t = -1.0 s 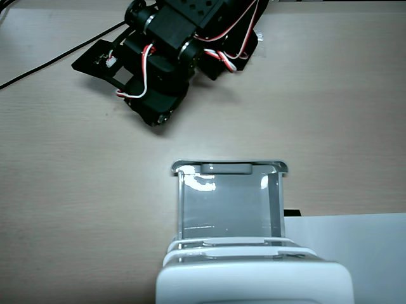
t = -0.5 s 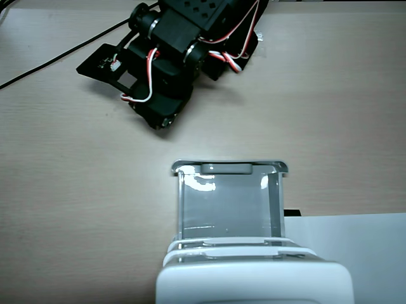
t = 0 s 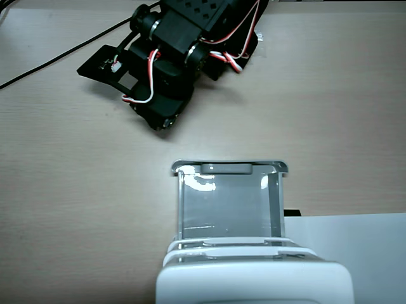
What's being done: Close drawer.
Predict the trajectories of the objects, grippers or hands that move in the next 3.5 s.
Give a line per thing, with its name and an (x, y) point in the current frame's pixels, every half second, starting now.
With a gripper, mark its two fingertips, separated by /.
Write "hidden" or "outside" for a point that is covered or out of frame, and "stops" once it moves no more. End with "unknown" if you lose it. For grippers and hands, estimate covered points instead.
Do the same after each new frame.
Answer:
translucent gray drawer: (230, 209) (230, 209) (230, 209) (230, 209) (231, 253) (231, 277) stops
gripper: (160, 128)/(160, 128) (166, 129)/(166, 129) (183, 139)/(183, 139) (206, 154)/(206, 154) (207, 216)/(207, 216) (205, 233)/(205, 233) (202, 220)/(202, 220) (188, 160)/(188, 160)

